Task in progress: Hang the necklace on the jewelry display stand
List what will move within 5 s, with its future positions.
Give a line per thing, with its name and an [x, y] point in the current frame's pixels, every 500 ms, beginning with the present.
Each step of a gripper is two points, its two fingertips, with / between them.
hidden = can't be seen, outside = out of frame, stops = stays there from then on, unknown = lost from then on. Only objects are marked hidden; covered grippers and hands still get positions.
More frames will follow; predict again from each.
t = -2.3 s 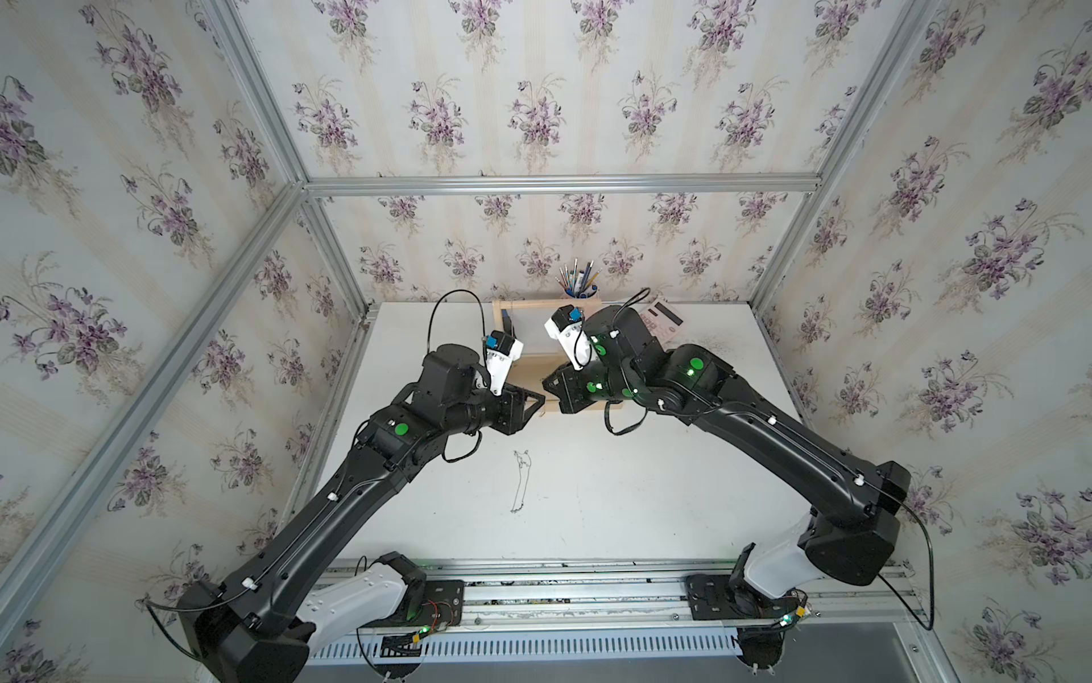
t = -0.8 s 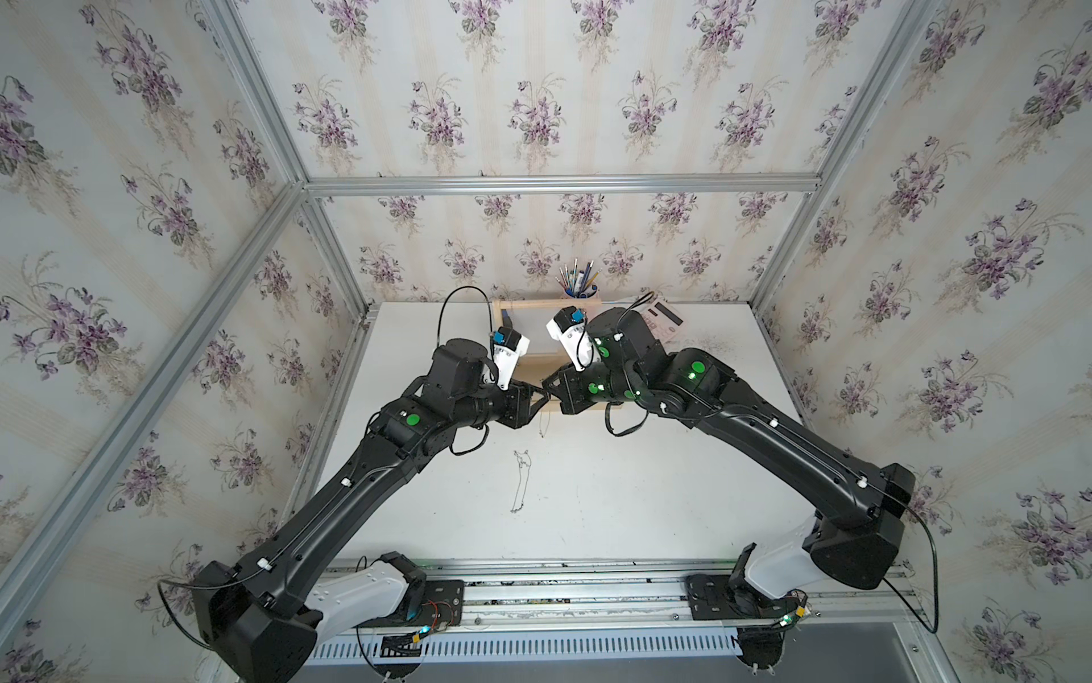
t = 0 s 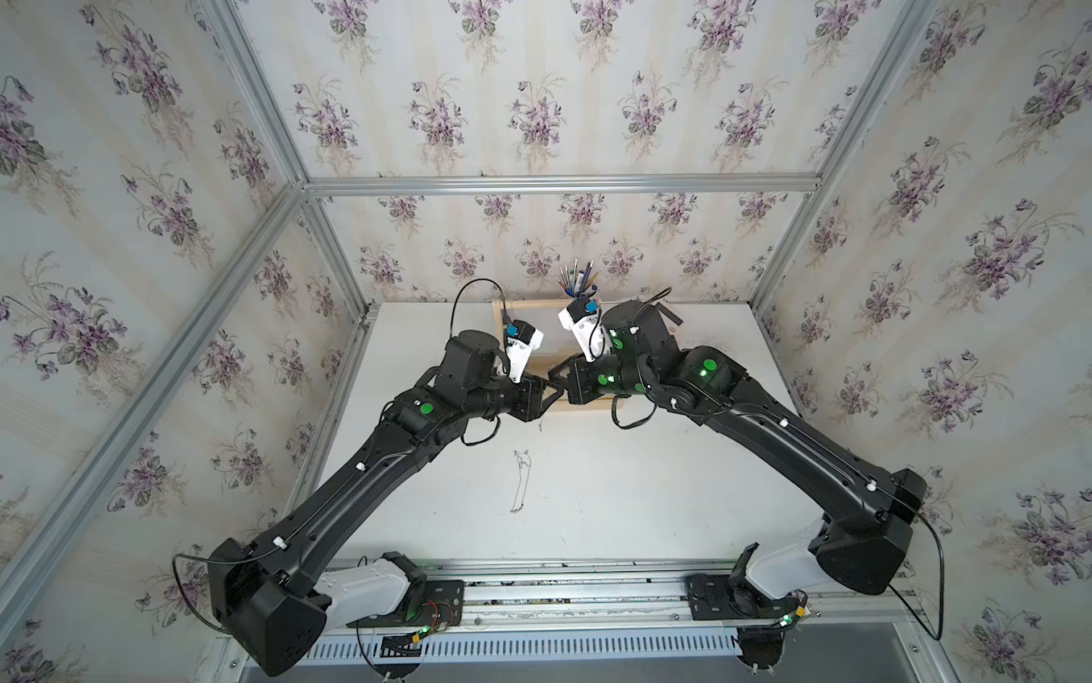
thin chain necklace: [544, 406] [546, 407] [553, 411] [559, 412] [559, 410] [558, 405] [562, 400] [561, 401] [561, 400] [570, 394] [570, 399]
robot's left gripper: [547, 384]/[562, 390] [540, 381]/[556, 388] [541, 379]/[557, 385] [540, 385]/[556, 392] [542, 383]/[558, 390] [547, 382]/[563, 389] [559, 381]/[575, 388] [566, 376]/[578, 382] [569, 374]/[577, 378] [551, 366]/[582, 382] [539, 363]/[566, 376]

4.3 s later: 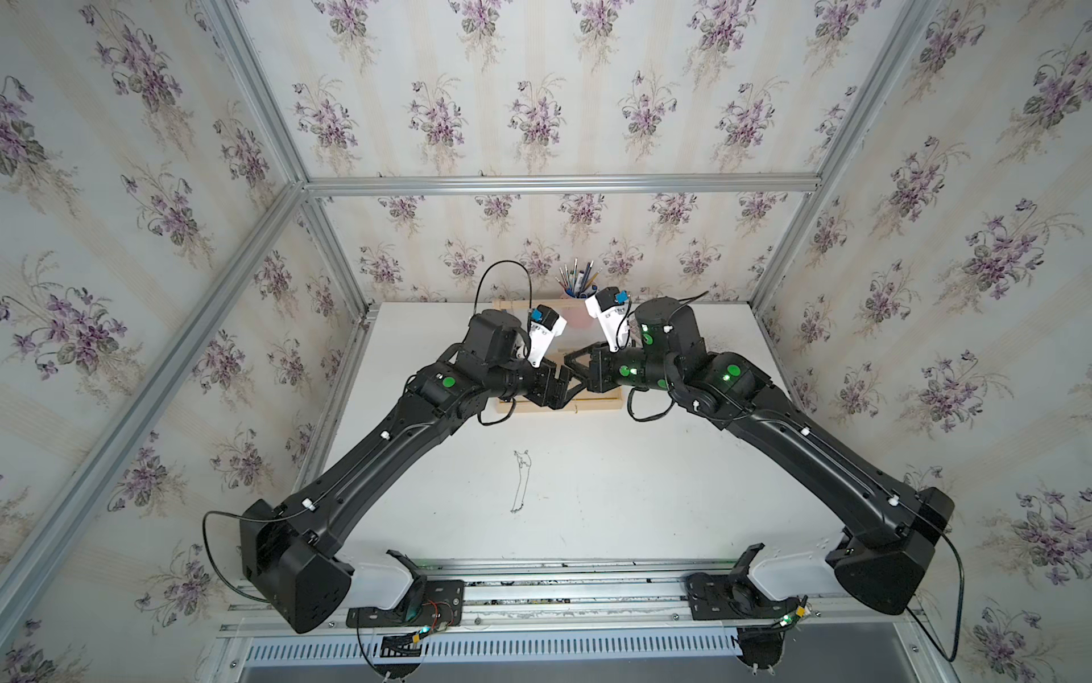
robot's left gripper: [557, 367]/[586, 381] [544, 364]/[573, 379] [537, 358]/[564, 371] [540, 360]/[566, 373] [540, 368]/[565, 381] [545, 370]/[569, 383] [549, 369]/[573, 381] [558, 369]/[577, 378] [569, 364]/[579, 369] [582, 350]/[586, 352] [564, 349]/[584, 359]

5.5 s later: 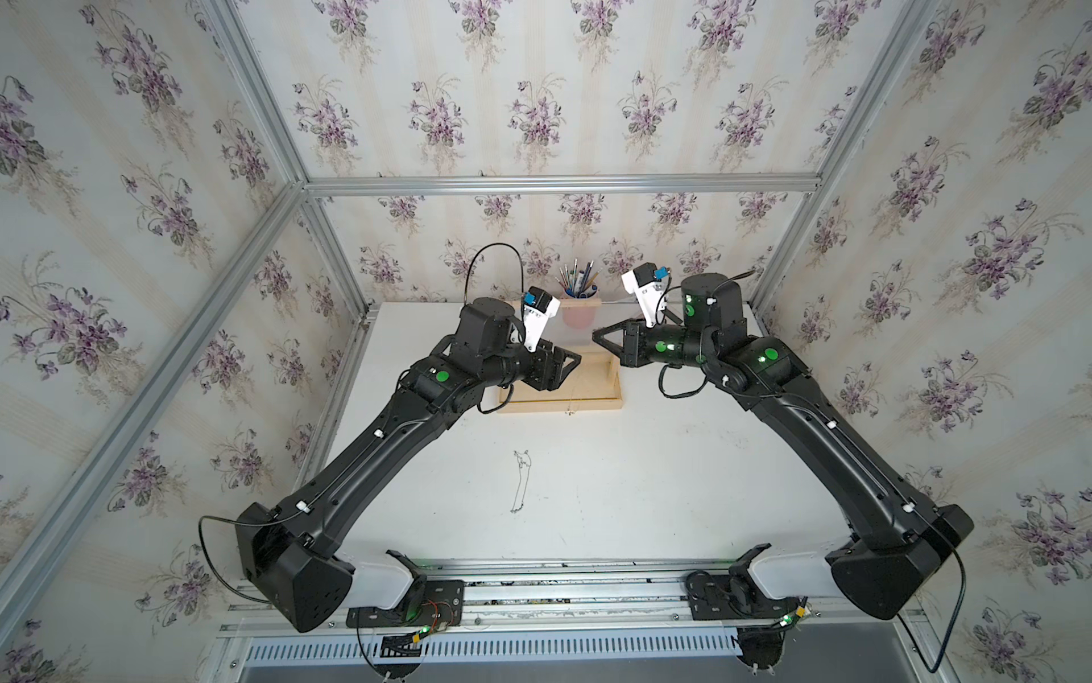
thin chain necklace: [585, 369] [594, 347] [598, 338] stops
robot's left gripper: [554, 347]/[579, 359] [572, 312]/[596, 322] [586, 300]/[606, 310] [577, 298]/[600, 309] [579, 299]/[602, 311] [585, 302]/[607, 314] [587, 301]/[609, 314] [587, 298]/[609, 310] [590, 298]/[612, 310] [601, 303]/[616, 311] [608, 303]/[614, 307]
robot's right gripper: [593, 337]/[594, 336] [605, 308]/[606, 308] stops

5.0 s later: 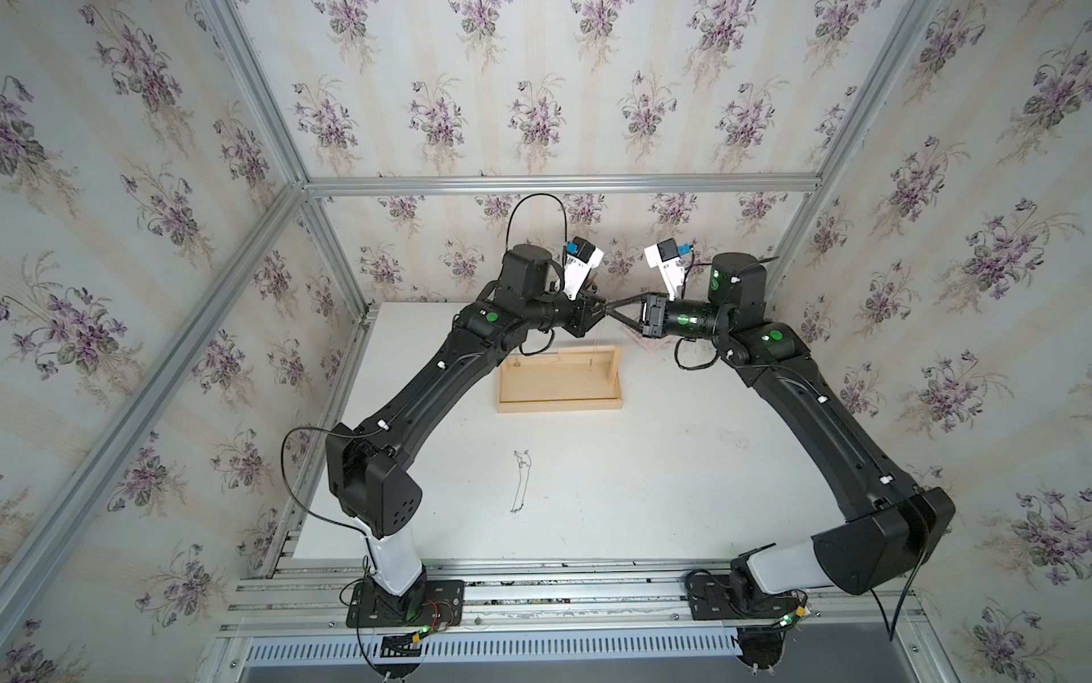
thin chain necklace: [599, 336] [597, 332] [603, 324] [603, 317] [594, 311] [598, 309] [593, 310] [586, 313] [596, 311] stops
robot's left gripper: [608, 303]/[614, 307] [610, 298]/[610, 298] [609, 291]/[609, 292] [609, 284]/[610, 285] [601, 285]/[603, 285] [598, 283]/[599, 283] [595, 286]/[597, 287] [581, 286]/[594, 289] [587, 279]/[597, 281] [593, 279]/[614, 285] [599, 282]/[620, 289]
robot's right gripper: [607, 308]/[607, 308] [610, 302]/[611, 302] [613, 297]/[613, 297] [617, 293]/[617, 293] [614, 281]/[615, 281] [607, 278]/[607, 279] [596, 277]/[596, 277] [595, 279]/[595, 279] [603, 271]/[603, 271] [615, 280]/[615, 280] [617, 279]/[618, 279]

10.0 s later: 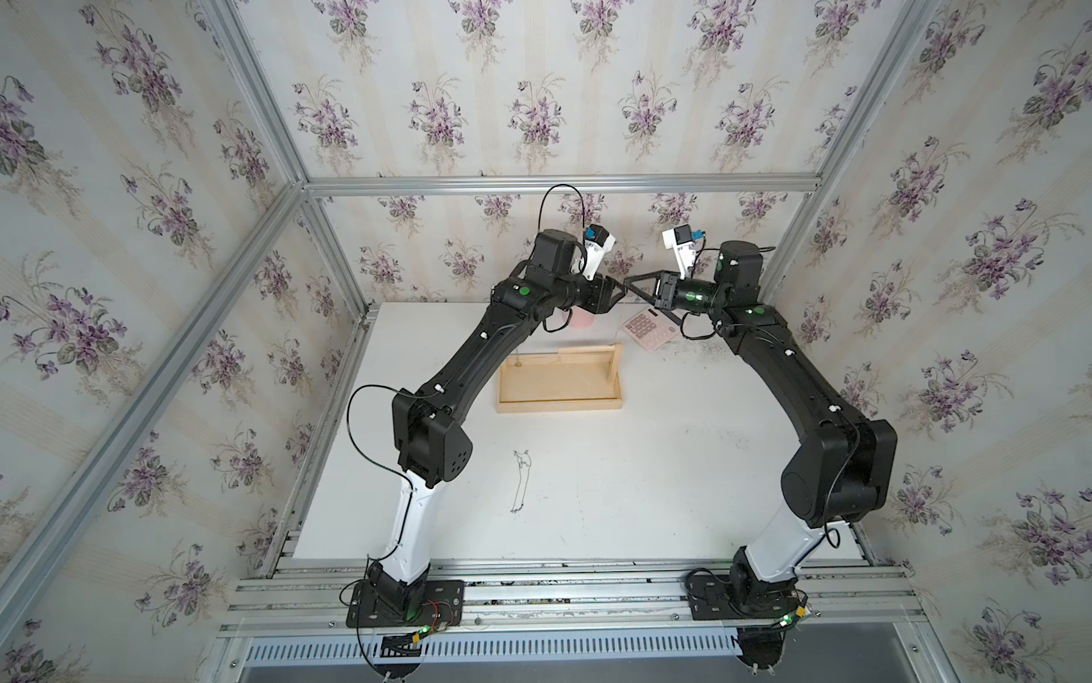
robot's left gripper: [609, 283]/[627, 291] [613, 286]/[630, 293] [616, 291]/[632, 298] [617, 289]/[634, 296] [618, 284]/[636, 292] [624, 286]/[631, 289] [627, 287]/[627, 288] [619, 283]/[620, 283] [610, 281]/[610, 282] [605, 283]/[606, 284] [599, 282]/[599, 282]
robot's right gripper: [624, 282]/[624, 282] [623, 282]/[623, 282] [622, 283]/[622, 283] [624, 281]/[624, 281] [627, 280]/[627, 280] [625, 282]/[626, 282] [625, 283]/[625, 283] [621, 277]/[621, 277] [615, 278]/[615, 278] [611, 279]/[611, 280] [601, 277]/[601, 277]

